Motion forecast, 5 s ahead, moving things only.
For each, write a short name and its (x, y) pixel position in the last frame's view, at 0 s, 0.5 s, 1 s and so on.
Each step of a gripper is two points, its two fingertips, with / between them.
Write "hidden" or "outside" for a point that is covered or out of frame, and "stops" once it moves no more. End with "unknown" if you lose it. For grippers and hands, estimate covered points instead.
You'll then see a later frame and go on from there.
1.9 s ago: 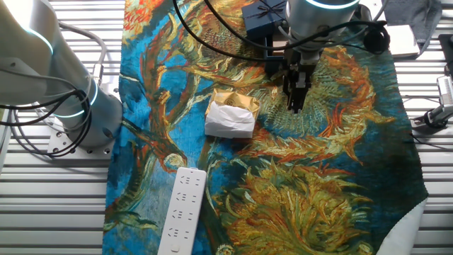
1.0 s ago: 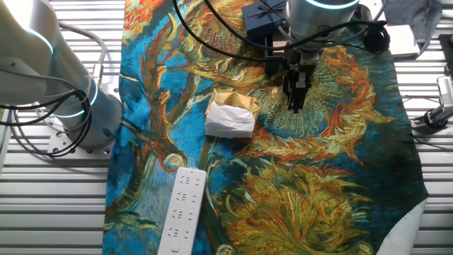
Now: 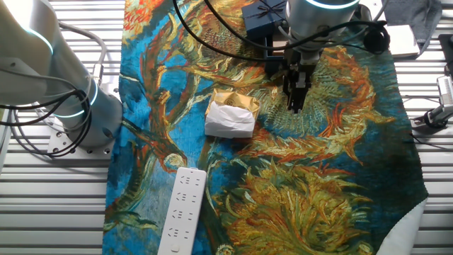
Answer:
gripper: (288, 71)/(291, 108) (288, 71)/(291, 108) (288, 82)/(290, 101) (288, 90)/(288, 94) stops

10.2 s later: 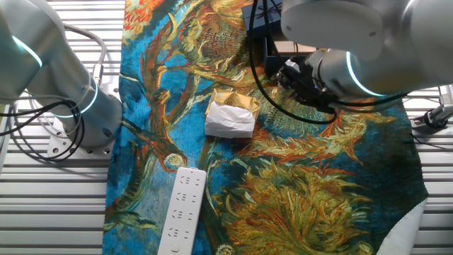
gripper: (283, 87)/(289, 93) (281, 84)/(292, 96) (281, 84)/(293, 96) (283, 89)/(290, 93) (283, 89)/(290, 94) (283, 89)/(290, 94) (283, 90)/(290, 93) (283, 90)/(290, 93) (283, 90)/(290, 93) (285, 79)/(297, 86) (288, 56)/(301, 65)

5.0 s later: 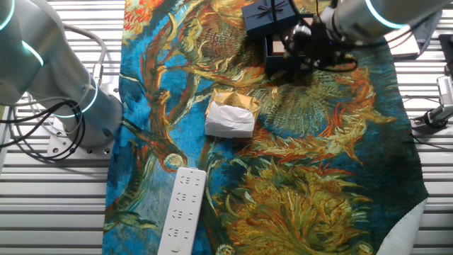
gripper: (288, 56)/(301, 65) (289, 42)/(300, 52) (286, 31)/(297, 41) (284, 22)/(294, 33) (287, 15)/(297, 26) (290, 15)/(300, 26) (291, 12)/(300, 23) (291, 13)/(300, 24) (291, 14)/(301, 26) stops

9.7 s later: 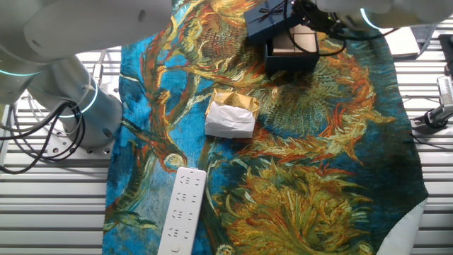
navy gift box lid with bow: (273, 18) (275, 19) (277, 20) (280, 21) (282, 22) (285, 22) (285, 23) (286, 25) stops
gripper: (294, 13)/(302, 21) (297, 13)/(305, 22) (300, 14)/(307, 22) (303, 14)/(311, 22) (308, 13)/(316, 21) (308, 14)/(316, 21) (308, 16)/(317, 23) stops

